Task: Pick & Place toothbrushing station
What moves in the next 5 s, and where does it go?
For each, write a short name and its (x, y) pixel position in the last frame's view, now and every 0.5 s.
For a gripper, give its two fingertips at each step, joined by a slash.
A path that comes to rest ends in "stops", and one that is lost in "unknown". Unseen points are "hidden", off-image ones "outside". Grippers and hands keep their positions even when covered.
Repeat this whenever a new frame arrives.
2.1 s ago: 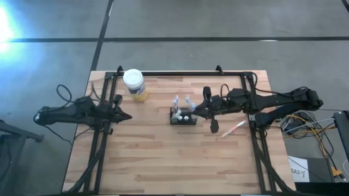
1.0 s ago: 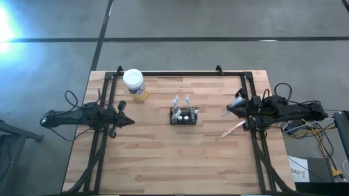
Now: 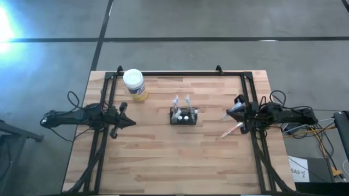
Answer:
blue toothbrush: (232, 111) (230, 107) (218, 108) (206, 108) (194, 108) (194, 109) (193, 109) (193, 109) (193, 109) (194, 107) (194, 106)
robot's right gripper: (227, 112)/(226, 112) (225, 108)/(225, 107) (208, 115)/(208, 114) (193, 119)/(193, 118) (192, 106)/(192, 106) (193, 107)/(193, 106) (191, 108)/(191, 107) stops

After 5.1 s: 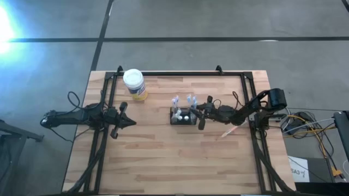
robot's right gripper: (190, 109)/(191, 107) (189, 110)/(190, 108) (190, 111)/(192, 103) (197, 114)/(199, 104) (216, 126)/(216, 117) (223, 139)/(221, 131) (230, 139)/(228, 131) (229, 138)/(229, 130) (228, 138)/(228, 132) (217, 135)/(217, 135) (193, 137)/(193, 137)

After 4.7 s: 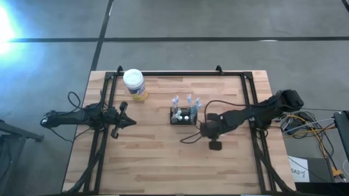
pink and white toothbrush: hidden hidden (208, 113) (217, 112) (223, 113) (220, 111) (208, 109) (197, 107) (192, 110) (194, 112) (196, 112)
robot's right gripper: (207, 136)/(207, 136) (184, 136)/(184, 136) (201, 118)/(201, 118) (221, 112)/(221, 112) (226, 114)/(226, 114) (225, 111)/(225, 111) (217, 106)/(217, 106) (194, 108)/(194, 108) (190, 110)/(190, 110) (195, 111)/(195, 111) (198, 112)/(198, 112)

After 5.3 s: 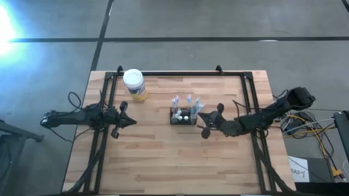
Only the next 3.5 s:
robot's left gripper: (136, 123)/(136, 124) (136, 123)/(136, 124) (136, 123)/(136, 124) (136, 123)/(136, 124) (135, 117)/(135, 117) (134, 112)/(134, 112) (133, 110)/(133, 111) (136, 117)/(136, 117)
robot's right gripper: (198, 113)/(198, 113) (194, 115)/(194, 115) (193, 118)/(193, 118) (195, 117)/(197, 114) (201, 128)/(201, 126) (213, 115)/(213, 115) (220, 114)/(220, 114) (222, 112)/(222, 112)

